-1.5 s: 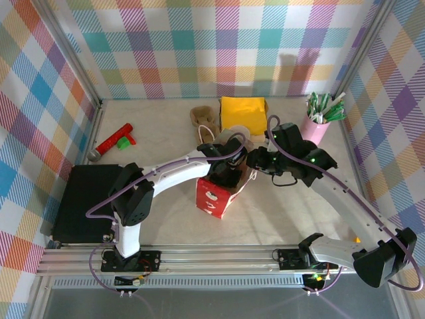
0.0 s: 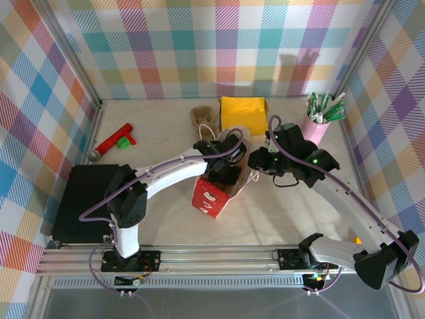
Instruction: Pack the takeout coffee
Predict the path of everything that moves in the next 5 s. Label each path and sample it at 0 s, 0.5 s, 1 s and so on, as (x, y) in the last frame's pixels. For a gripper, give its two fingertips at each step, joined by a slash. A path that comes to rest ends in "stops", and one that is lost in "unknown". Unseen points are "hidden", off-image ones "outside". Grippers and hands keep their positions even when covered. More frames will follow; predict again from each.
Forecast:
red paper bag: (222, 177) (221, 176) (221, 175) (220, 175) (206, 171) (198, 168) (198, 168) (202, 176) (211, 194) (207, 205) (207, 204)
brown pulp cup carrier: (219, 185) (218, 185) (217, 184) (216, 183) hidden hidden (201, 178) (203, 184) (206, 196) (202, 200) (205, 197)
robot's left gripper: (230, 180)/(230, 180) (227, 189)/(227, 189) (227, 188)/(227, 188) (231, 174)/(231, 174) (239, 173)/(240, 173) (227, 165)/(228, 166) (167, 153)/(169, 153) (157, 158)/(160, 158) (153, 160)/(154, 160) (155, 159)/(156, 159) (158, 159)/(159, 159)
robot's right gripper: (248, 162)/(252, 163) (248, 162)/(252, 163) (249, 161)/(252, 163) (250, 159)/(254, 161) (251, 159)/(255, 159) (246, 157)/(254, 159) (218, 144)/(233, 146) (219, 146)/(222, 146) (222, 165)/(223, 165) (216, 177)/(217, 177) (219, 174)/(220, 173)

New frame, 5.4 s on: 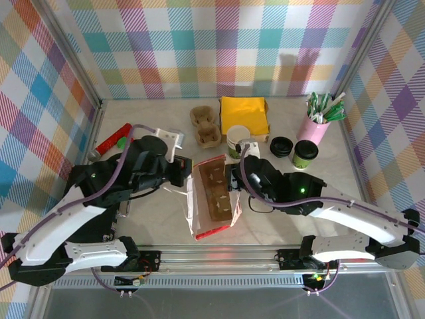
red paper bag: (212, 197) (216, 189) (218, 196) (220, 197) (220, 196) (220, 195) (221, 195) (221, 195) (223, 193) (224, 191) (220, 189)
brown pulp cup carrier: (216, 191) (221, 195) (219, 206) (218, 209) (218, 209) (218, 209) (218, 209) (219, 209) (219, 207) (220, 203) (220, 201)
robot's left gripper: (191, 162)/(191, 162) (218, 176)/(220, 176) (221, 188)/(223, 188) (221, 199)/(222, 199) (218, 207)/(218, 207) (218, 211)/(219, 211) (219, 212)/(219, 212) (225, 206)/(225, 206) (228, 199)/(228, 199) (233, 189)/(233, 189) (226, 169)/(226, 169)
robot's right gripper: (228, 165)/(229, 165) (237, 164)/(238, 164) (241, 171)/(242, 171) (246, 172)/(247, 173) (247, 172)/(248, 172) (247, 172)/(248, 172) (248, 172)/(249, 172) (249, 171)/(249, 172) (249, 171)/(250, 171) (250, 170)/(251, 170) (243, 167)/(244, 167)

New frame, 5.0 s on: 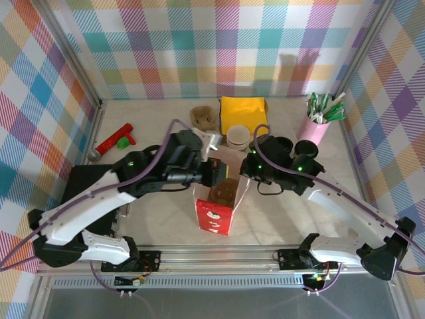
red paper bag: (220, 189) (210, 185) stops
brown pulp cup carrier: (220, 201) (211, 196) stops
robot's left gripper: (227, 170)/(227, 170) (192, 158)/(192, 158) (187, 159)/(187, 159) (168, 157)/(178, 157) (158, 159)/(172, 159) (157, 160)/(172, 160) (155, 161)/(172, 161) stops
robot's right gripper: (244, 167)/(245, 167) (230, 158)/(231, 159) (233, 144)/(245, 147) (282, 128)/(301, 134) (302, 144)/(324, 154) (299, 146)/(320, 154) (301, 145)/(320, 152) (299, 146)/(318, 153) (301, 146)/(318, 152) (300, 147)/(318, 153) (298, 149)/(314, 153)

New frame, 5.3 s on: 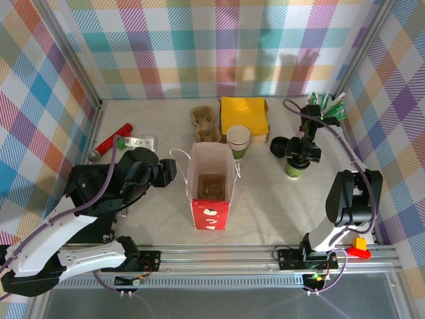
red paper bag: (211, 185) (211, 185) (211, 185) (211, 185) (211, 185) (211, 185) (211, 185) (211, 185) (218, 184) stops
green coffee cup with black lid: (297, 164) (287, 175) (285, 177) (280, 179) (278, 180) (278, 176) (277, 170) (273, 155) (253, 144) (235, 145) (229, 159)
robot's left gripper: (153, 162)/(171, 162) (153, 163)/(170, 163) (153, 164)/(170, 164) (152, 164)/(170, 164) (153, 164)/(170, 165) (152, 164)/(170, 164) (161, 168)/(177, 169) (182, 187)/(193, 189) (195, 195)/(202, 196) (202, 190)/(208, 191) (191, 185)/(204, 186)
robot's right gripper: (291, 156)/(308, 159) (280, 168)/(299, 170) (277, 170)/(296, 172) (272, 172)/(292, 174) (270, 176)/(290, 175) (271, 177)/(288, 176) (272, 165)/(290, 165) (270, 151)/(289, 151) (248, 134)/(268, 133) (228, 142)/(248, 139) (226, 154)/(245, 150)

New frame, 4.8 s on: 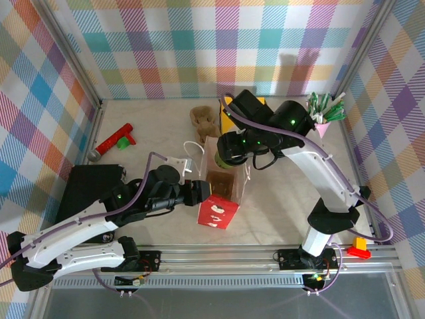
brown pulp cup carrier: (218, 195) (216, 195) (216, 195) (220, 192) (224, 190) (226, 189) (226, 189) hidden hidden hidden hidden
green coffee cup with black lid: (230, 154) (228, 167) (226, 171) (227, 175) (229, 178) (231, 178) (233, 177) (232, 181) (232, 183) stops
robot's left gripper: (201, 186)/(210, 187) (182, 193)/(192, 195) (189, 216)/(195, 219) (212, 218)/(216, 221) (221, 212)/(226, 216) (204, 203)/(210, 211) (197, 203)/(204, 210) (196, 198)/(203, 205) (195, 197)/(202, 204) stops
robot's right gripper: (225, 150)/(245, 147) (222, 162)/(241, 158) (218, 167)/(236, 162) (218, 166)/(237, 162) (219, 168)/(237, 164) (224, 173)/(242, 168) (227, 173)/(245, 168) (226, 179)/(243, 174) (225, 181)/(242, 176) (225, 183)/(241, 178) (224, 185)/(240, 180)

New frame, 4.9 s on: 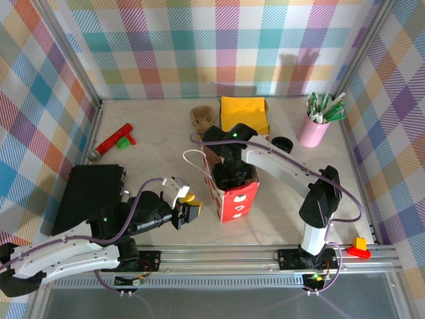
robot's left gripper: (194, 196)/(201, 202) (194, 196)/(201, 202) (194, 196)/(201, 202) (194, 196)/(200, 202) (193, 195)/(200, 202) (193, 195)/(200, 202) (193, 196)/(200, 202) (193, 197)/(200, 203) (194, 196)/(200, 203) (201, 197)/(208, 203) (202, 198)/(209, 205)

